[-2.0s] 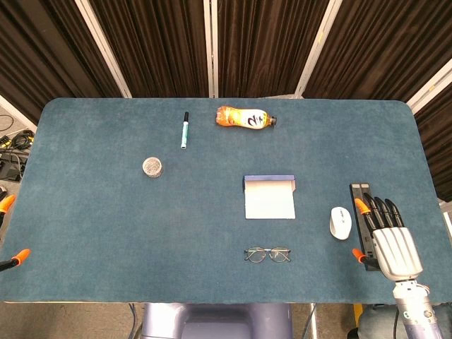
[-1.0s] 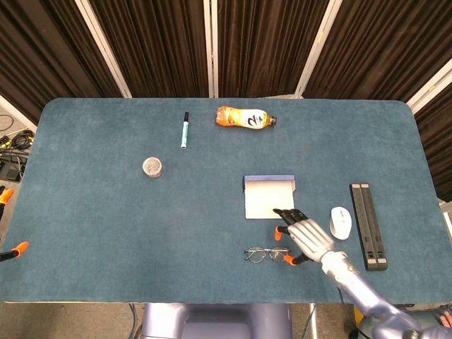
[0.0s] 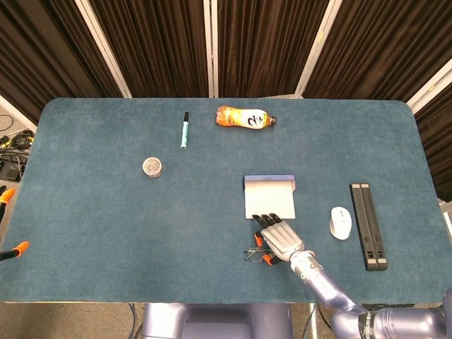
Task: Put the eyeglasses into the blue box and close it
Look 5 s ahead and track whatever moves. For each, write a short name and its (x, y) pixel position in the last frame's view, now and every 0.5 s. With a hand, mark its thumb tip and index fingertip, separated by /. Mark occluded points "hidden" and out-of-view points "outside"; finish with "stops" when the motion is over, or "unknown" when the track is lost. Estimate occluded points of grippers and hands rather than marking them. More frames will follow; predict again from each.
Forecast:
eyeglasses: (268, 255) (268, 255) (268, 255) (266, 241) (269, 211) (271, 193) (269, 191) (271, 189) (271, 189) (271, 188) (273, 185)
left robot hand: (28, 243)/(13, 189) (28, 243)/(15, 189) (28, 243)/(14, 189) (27, 242)/(12, 188) (24, 239)/(9, 186) (23, 237)/(7, 184) (23, 237)/(7, 185) (23, 237)/(7, 185) (23, 236)/(6, 184) stops
right robot hand: (265, 256)/(260, 245) (268, 255)/(265, 246) (268, 254)/(266, 250) (266, 241)/(265, 238) (267, 212)/(267, 208) (271, 195)/(270, 190) (269, 192)/(266, 178) (272, 192)/(264, 151) (268, 197)/(258, 156) (265, 194)/(255, 153) (269, 191)/(259, 149)

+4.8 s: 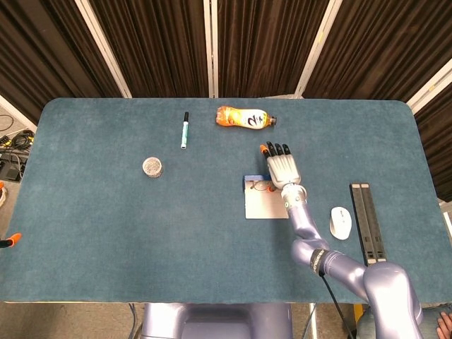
blue glasses box: (270, 197) (270, 197) (270, 197) (270, 197) (270, 197) (270, 197) (270, 197) (270, 196) (270, 190) (269, 184) (268, 188)
right robot hand: (270, 189)/(261, 146) (265, 196)/(254, 154) (275, 220)/(259, 179) (270, 223)/(254, 185) (270, 222)/(255, 185) (270, 221)/(256, 188) (270, 221)/(258, 191) (271, 220)/(261, 193) (272, 211)/(263, 191) (272, 203)/(266, 186) (272, 199)/(268, 191)

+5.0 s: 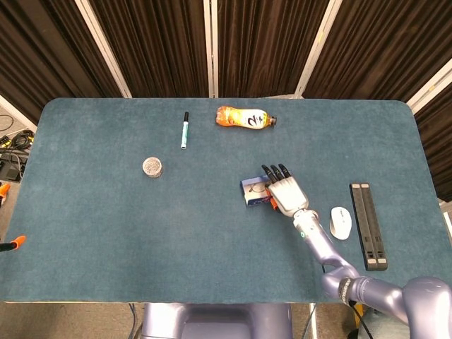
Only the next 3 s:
eyeglasses: (270, 184) (279, 210) hidden hidden hidden hidden hidden
blue glasses box: (268, 188) (278, 212) (274, 218) stops
right robot hand: (272, 199)/(268, 191) (290, 217)/(283, 208) (279, 222)/(270, 210) (281, 226)/(261, 203) (292, 235)/(265, 202) (289, 237)/(260, 204) (280, 235)/(258, 210)

